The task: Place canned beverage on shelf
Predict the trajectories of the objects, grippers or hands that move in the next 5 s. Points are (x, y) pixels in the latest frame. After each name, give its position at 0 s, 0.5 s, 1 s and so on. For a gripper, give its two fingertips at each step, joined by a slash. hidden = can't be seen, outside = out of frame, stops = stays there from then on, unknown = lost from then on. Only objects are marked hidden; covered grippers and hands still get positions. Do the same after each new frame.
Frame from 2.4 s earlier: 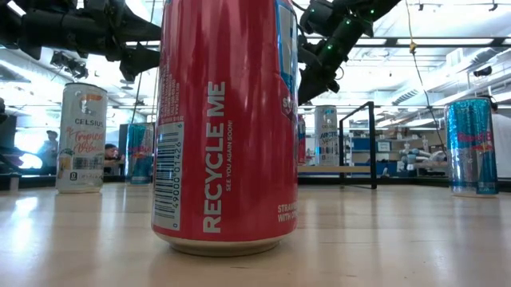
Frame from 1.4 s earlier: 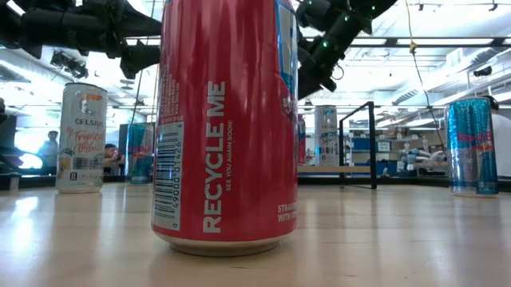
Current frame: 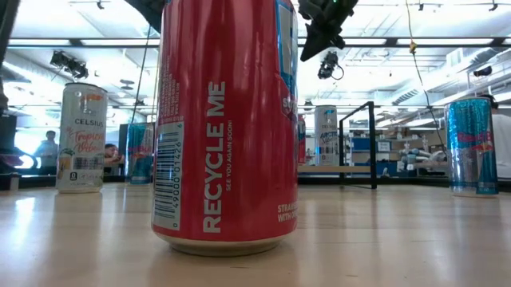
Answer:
robot's left gripper: (270, 93)/(276, 83) (290, 119)/(296, 110) (289, 132)/(296, 124) (290, 130)/(297, 121) (288, 131)/(296, 123) (288, 116)/(295, 107) (264, 78)/(269, 67) (232, 48)/(234, 34) (215, 45)/(215, 28) (195, 32)/(191, 14) (150, 54)/(143, 36)
robot's right gripper: (302, 59)/(302, 59) (303, 61)/(303, 61) (303, 61)/(304, 61) (304, 61)/(304, 61) (304, 61)/(304, 61) (308, 64)/(308, 64) (304, 59)/(304, 59) (301, 49)/(302, 51) (303, 41)/(303, 47) (315, 69)/(315, 75) (321, 69)/(321, 75)

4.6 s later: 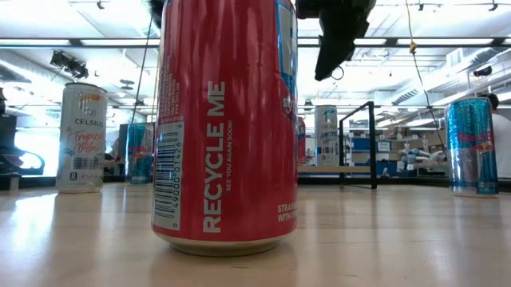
robot's left gripper: (185, 32)/(180, 14) (146, 58)/(138, 40) (158, 44)/(150, 26) (176, 22)/(169, 1) (178, 25)/(172, 7) (182, 29)/(178, 17) (183, 32)/(178, 15) (184, 40)/(181, 24) (184, 41)/(181, 26) (166, 62)/(174, 56) (153, 77)/(165, 79)
robot's right gripper: (318, 74)/(318, 80) (319, 67)/(319, 72) (313, 55)/(313, 61) (312, 53)/(312, 59) (312, 53)/(312, 59) (310, 51)/(310, 57) (305, 47)/(306, 55) stops

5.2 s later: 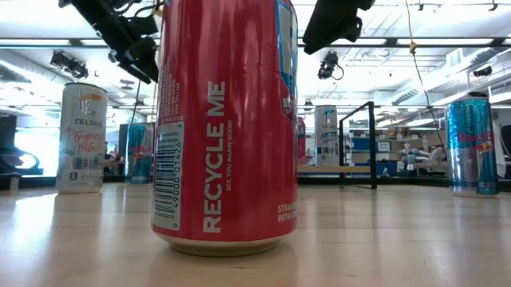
blue Red Bull can: (141, 154) (141, 154) (141, 154) (141, 154) (141, 154) (141, 154) (141, 154) (141, 154) (142, 152) (145, 141) (158, 98)
robot's left gripper: (151, 82)/(163, 83) (144, 90)/(158, 85) (150, 102)/(165, 96) (142, 123)/(158, 117) (133, 126)/(150, 120) (134, 137)/(152, 131) (133, 140)/(150, 134) (135, 139)/(147, 135) (137, 138)/(147, 134) (138, 128)/(149, 123) (149, 86)/(160, 79)

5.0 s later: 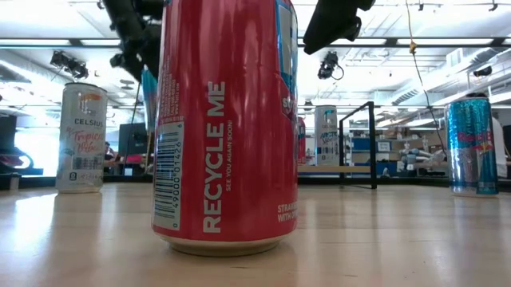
blue Red Bull can: (158, 98) (166, 73) hidden hidden hidden hidden hidden hidden hidden hidden hidden
robot's left gripper: (149, 86)/(160, 79) (166, 45)/(176, 36) (202, 54)/(212, 45) (226, 84)/(235, 77) (234, 101)/(244, 94) (234, 117)/(244, 112) (234, 122)/(243, 117) (234, 124)/(244, 119) (235, 125)/(247, 118) (237, 123)/(248, 116) (232, 93)/(241, 84)
robot's right gripper: (307, 45)/(308, 54) (307, 45)/(308, 54) (303, 48)/(306, 55) (307, 51)/(309, 57) (306, 50)/(309, 57) (310, 44)/(312, 52) (309, 41)/(311, 50) (309, 41)/(311, 50) (310, 41)/(311, 50) (310, 41)/(311, 49) (314, 36)/(315, 45)

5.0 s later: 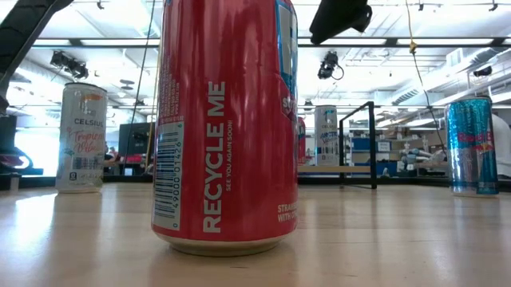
robot's left gripper: (232, 93)/(241, 84) (218, 103)/(226, 97) (216, 125)/(223, 121) (221, 129)/(229, 126) (226, 133)/(234, 130) (222, 128)/(230, 125) (210, 93)/(217, 87) (199, 87)/(205, 80) (196, 54)/(198, 42) outside outside
robot's right gripper: (314, 36)/(315, 45) (329, 42)/(329, 51) (334, 38)/(334, 47) (333, 38)/(333, 47) (332, 39)/(332, 47) (332, 38)/(333, 47) (331, 38)/(332, 46) (331, 38)/(332, 46) (331, 40)/(332, 48) stops

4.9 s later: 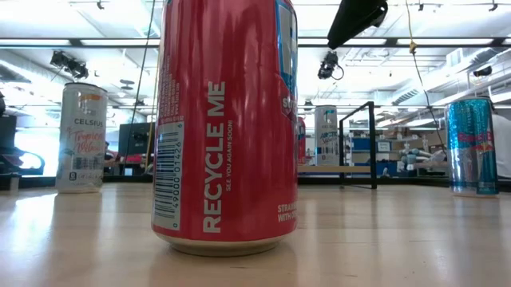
robot's right gripper: (332, 43)/(332, 49) (332, 43)/(332, 49) (331, 43)/(330, 48) (331, 42)/(330, 48) (327, 38)/(326, 45) stops

